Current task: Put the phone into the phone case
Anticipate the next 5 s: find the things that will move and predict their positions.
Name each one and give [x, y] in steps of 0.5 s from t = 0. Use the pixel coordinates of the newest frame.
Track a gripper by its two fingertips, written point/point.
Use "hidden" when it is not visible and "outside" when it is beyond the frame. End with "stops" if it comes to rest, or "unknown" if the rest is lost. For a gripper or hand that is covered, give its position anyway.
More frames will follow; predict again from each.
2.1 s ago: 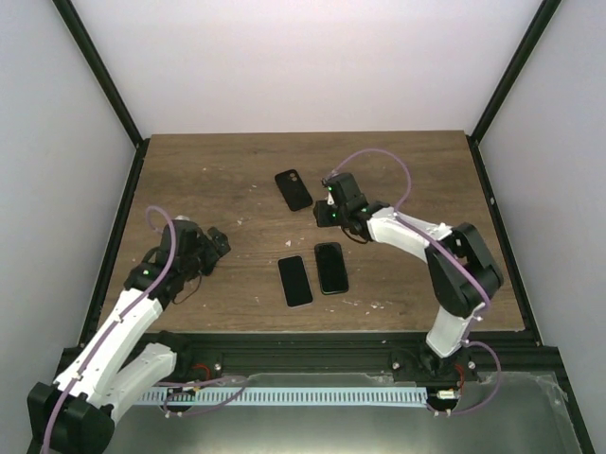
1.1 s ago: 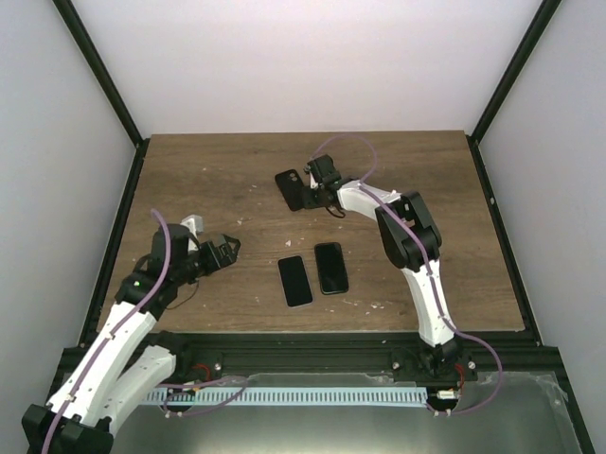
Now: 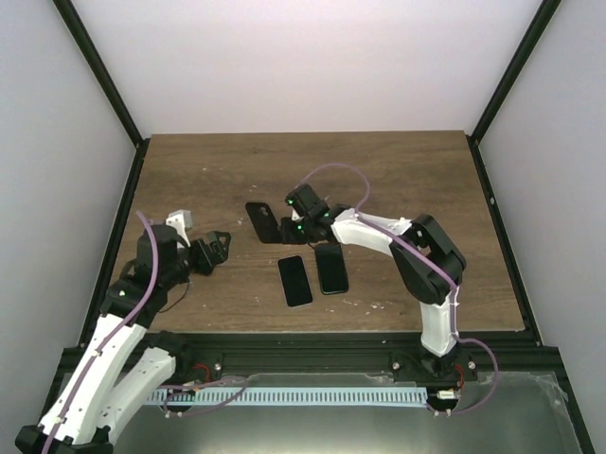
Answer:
black phone case: [263, 222] [254, 253] [255, 261] stops
robot's left gripper: [199, 245]/[229, 235] [195, 255]/[222, 236] [195, 229]/[224, 217] [198, 210]/[231, 227] [211, 237]/[224, 269] [199, 241]/[205, 271] [197, 243]/[202, 272] [199, 246]/[204, 274] [193, 247]/[200, 275] [205, 230]/[214, 251] [194, 236]/[207, 256]
robot's right gripper: [282, 236]/[283, 236] [272, 267]/[273, 268] [267, 264]/[289, 264] [278, 258]/[308, 254] [300, 251]/[326, 244] [318, 251]/[343, 243] [315, 252]/[341, 242] [312, 252]/[339, 241] [311, 252]/[337, 239] [310, 251]/[337, 239] [303, 249]/[331, 236]

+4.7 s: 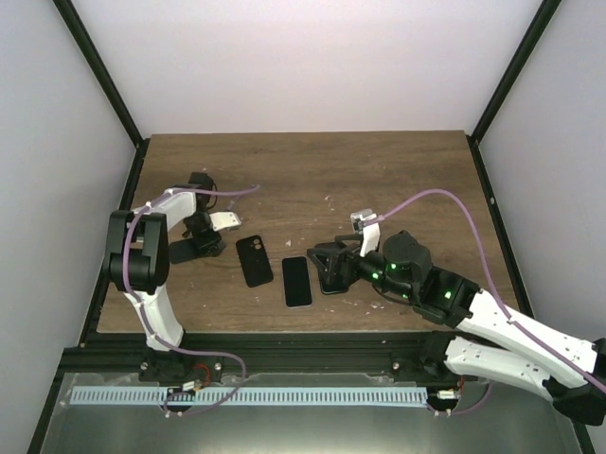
black phone: [194, 249] [188, 250] [198, 249] [209, 248] [219, 246] [228, 244] [236, 250] [248, 248] [252, 247] [253, 250] [254, 254]
robot's left gripper: [205, 233]/[215, 254] [186, 238]/[200, 258] [188, 237]/[201, 254] [208, 237]/[222, 252] [217, 232]/[234, 245] [223, 227]/[243, 235] [228, 236]/[249, 237] [236, 238]/[258, 236] [244, 235]/[268, 230] [241, 243]/[264, 238] [245, 248]/[269, 243]
robot's right gripper: [308, 251]/[335, 239] [299, 248]/[328, 234] [301, 246]/[330, 231] [315, 246]/[345, 232] [322, 254]/[352, 243] [320, 256]/[349, 247] [316, 261]/[344, 253] stops

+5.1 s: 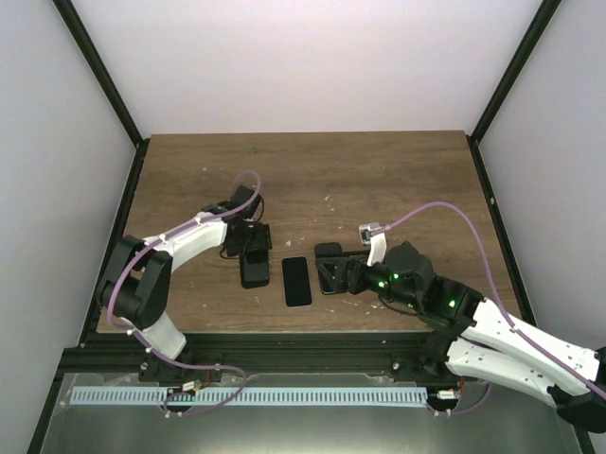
robot's left gripper: [244, 248]/[268, 243] [242, 253]/[265, 247] [237, 257]/[267, 249] [226, 231]/[259, 223] [198, 228]/[231, 218] [216, 252]/[237, 243] [221, 256]/[239, 246] [222, 254]/[237, 244] [227, 260]/[239, 251] [233, 258]/[242, 251] [234, 258]/[240, 253]
robot's right gripper: [317, 260]/[344, 254] [320, 262]/[346, 256] [323, 261]/[349, 254] [320, 258]/[348, 253] [302, 253]/[332, 248] [278, 243]/[297, 240] [278, 237]/[293, 235] [272, 243]/[283, 242] [262, 247]/[270, 246] [260, 253]/[263, 252] [258, 253]/[259, 252]

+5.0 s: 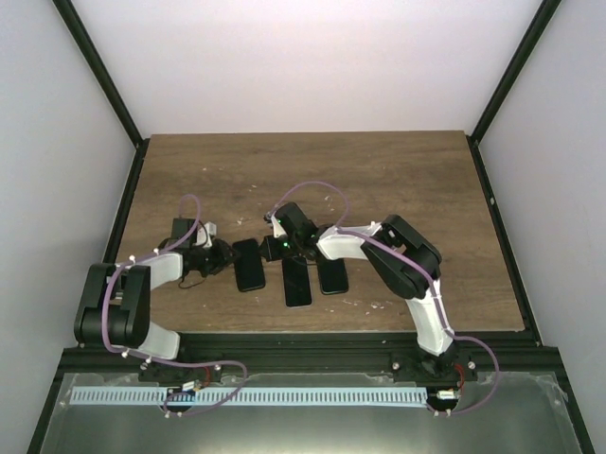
black phone case: [248, 265] [249, 265] [248, 265] [247, 266] [246, 266] [245, 269] [245, 269] [244, 269] [242, 272] [249, 272] [260, 273]
black phone: [248, 265] [249, 265] [248, 265] [247, 266] [246, 266] [245, 269] [245, 269] [244, 269] [242, 272] [249, 272] [260, 273]
robot's left gripper: [234, 258]/[240, 253] [234, 258]/[237, 256] [236, 259]/[238, 257] [234, 262]/[237, 260] [233, 264]/[237, 261] [232, 266]/[235, 264] [231, 267]/[235, 264] [231, 267]/[235, 264] [229, 270]/[231, 268] [232, 269]/[232, 269] [244, 273]/[249, 269]
robot's right gripper: [258, 253]/[259, 252] [258, 255]/[263, 254] [253, 257]/[262, 257] [250, 256]/[260, 257] [248, 254]/[257, 256] [247, 256]/[256, 259] [247, 256]/[256, 260] [246, 256]/[255, 260] [244, 259]/[253, 263] [247, 261]/[257, 264] [257, 260]/[268, 262]

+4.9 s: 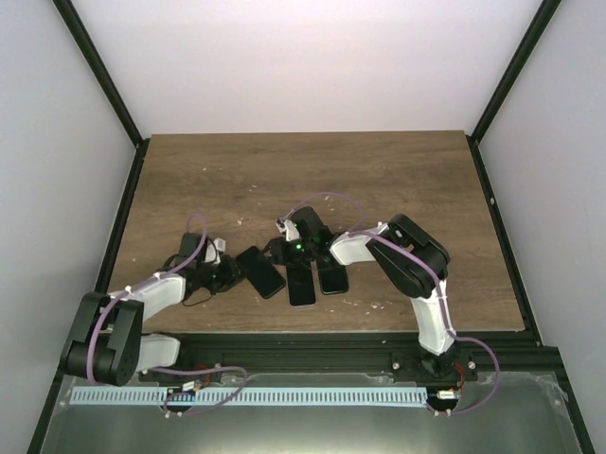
black phone case: [260, 272] [258, 274] [254, 275] [249, 275] [247, 273] [247, 273] [246, 274] [244, 273] [247, 273] [252, 277] [255, 262]
black phone: [260, 272] [258, 274] [254, 275] [249, 275] [247, 273] [247, 273] [246, 274] [244, 273] [247, 273] [252, 277] [255, 262]
robot's left gripper: [246, 274]/[250, 271] [239, 273]/[241, 271] [236, 276]/[242, 271] [237, 277]/[242, 273] [237, 277]/[240, 274] [236, 277]/[239, 275] [235, 279]/[239, 275] [235, 279]/[237, 277] [237, 279]/[239, 277] [239, 279]/[241, 277] [231, 244]/[242, 236]
robot's right gripper: [258, 258]/[268, 260] [256, 264]/[269, 264] [253, 265]/[266, 266] [249, 264]/[261, 266] [247, 259]/[257, 262] [250, 260]/[257, 263] [246, 260]/[253, 263] [247, 261]/[251, 262] [240, 277]/[244, 277] [249, 281]/[251, 281] [252, 267]/[254, 266]

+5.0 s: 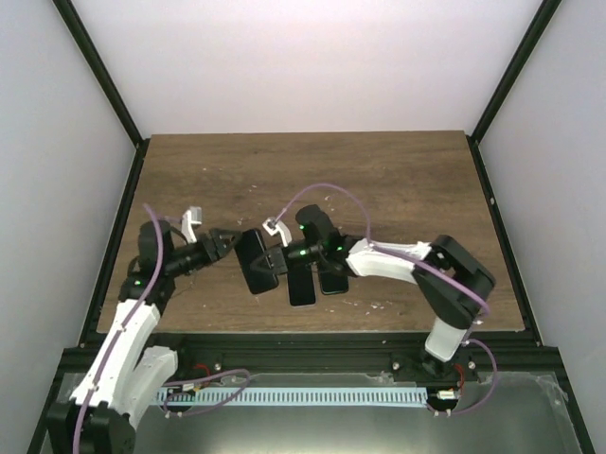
black phone case: [256, 261] [264, 252] [261, 256] [262, 258] [262, 255] [261, 251] [261, 254] [261, 262] [261, 263] [261, 259] [261, 249]
black phone: [256, 261] [264, 252] [261, 256] [262, 258] [262, 255] [261, 251] [261, 254] [261, 262] [261, 263] [261, 259] [261, 249]
robot's left gripper: [230, 241]/[241, 234] [238, 232]/[241, 234] [242, 237]/[242, 238] [243, 237]/[243, 237] [244, 238]/[244, 239] [253, 244]/[253, 245] [254, 246]/[254, 247] [254, 255]/[254, 256] [255, 255]/[256, 256] [255, 254]/[255, 255] [253, 242]/[253, 243]
robot's right gripper: [252, 265]/[254, 264] [262, 258]/[262, 256] [259, 263]/[259, 261] [258, 265]/[258, 261] [258, 261]/[258, 259] [256, 257]/[256, 255] [261, 252]/[263, 244] [265, 236]/[266, 232] [267, 234]/[267, 233] [267, 233]/[267, 232] [269, 257]/[271, 253]

